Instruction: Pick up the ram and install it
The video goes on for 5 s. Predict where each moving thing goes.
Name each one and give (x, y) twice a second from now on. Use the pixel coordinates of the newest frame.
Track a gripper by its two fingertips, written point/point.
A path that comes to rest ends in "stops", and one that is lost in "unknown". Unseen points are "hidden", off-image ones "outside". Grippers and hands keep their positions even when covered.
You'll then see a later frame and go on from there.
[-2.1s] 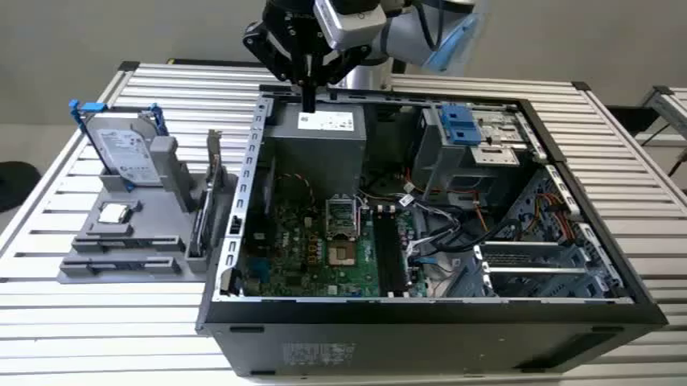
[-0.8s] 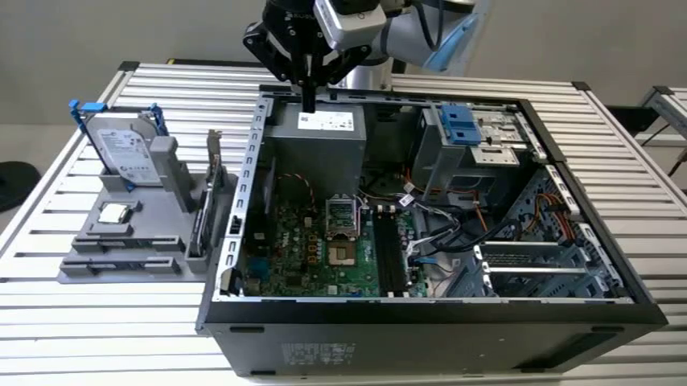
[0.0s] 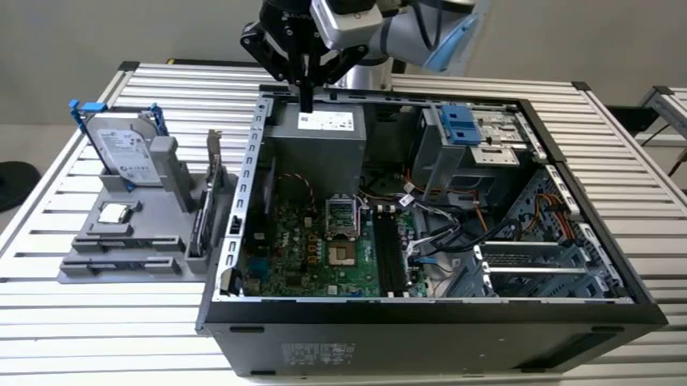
gripper: (307, 108)/(307, 108) (301, 107)/(301, 107) (295, 107)/(295, 107) (289, 107)/(289, 107) (281, 107)/(281, 107) (272, 107)/(272, 107) (265, 106)/(265, 106) (257, 106)/(257, 106) (249, 106)/(249, 106) (241, 106)/(241, 106) (233, 105)/(233, 105)

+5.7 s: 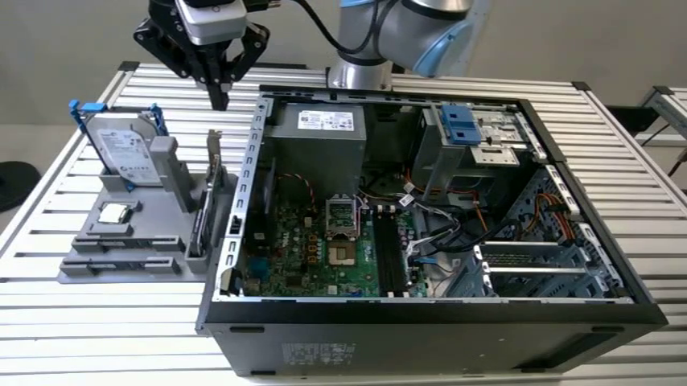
gripper: (223, 105)/(223, 105) (216, 105)/(216, 105) (208, 105)/(208, 105) (201, 104)/(201, 104) (193, 104)/(193, 104) (185, 104)/(185, 104) (178, 104)/(178, 104) (170, 104)/(170, 104) (163, 103)/(163, 103) (156, 103)/(156, 103) (150, 103)/(150, 103)

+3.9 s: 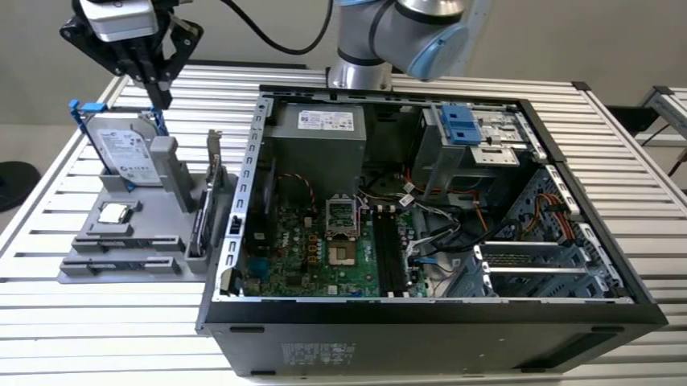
gripper: (164, 103)/(164, 103) (158, 103)/(158, 103) (151, 103)/(151, 103) (145, 103)/(145, 103) (138, 103)/(138, 103) (131, 102)/(131, 102) (123, 102)/(123, 102) (117, 102)/(117, 102) (112, 102)/(112, 102) (107, 102)/(107, 102) (102, 101)/(102, 101)

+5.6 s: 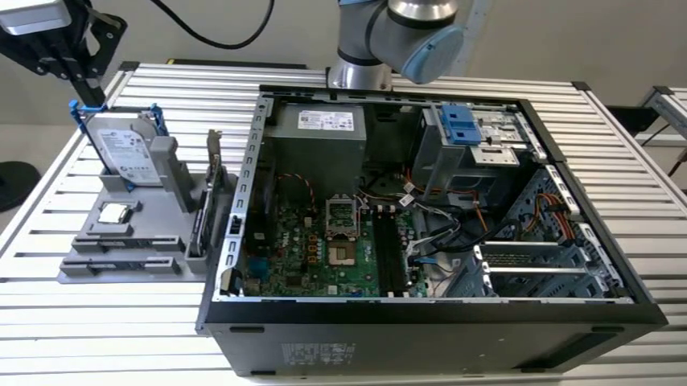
gripper: (95, 101)/(95, 101) (91, 101)/(91, 101) (90, 101)/(90, 101) (90, 101)/(90, 101) (89, 102)/(89, 102) (88, 104)/(88, 104) (86, 106)/(86, 106) (85, 108)/(85, 108) (83, 111)/(83, 111) (81, 114)/(81, 114) (79, 116)/(79, 116)

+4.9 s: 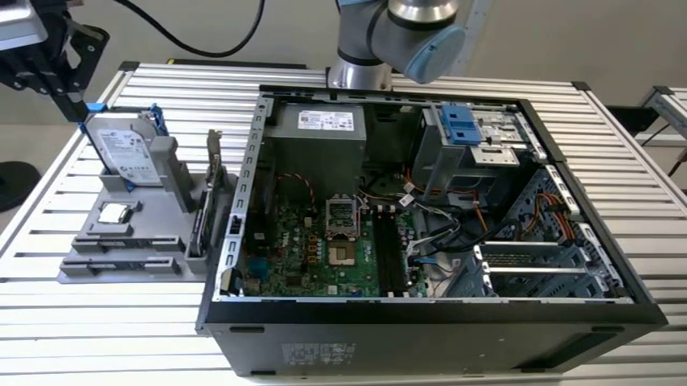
gripper: (80, 116)/(80, 116) (78, 118)/(78, 118) (76, 121)/(76, 121) (74, 124)/(74, 124) (73, 126)/(73, 126) (71, 128)/(71, 128) (70, 131)/(70, 131) (68, 133)/(68, 133) (66, 136)/(66, 136) stops

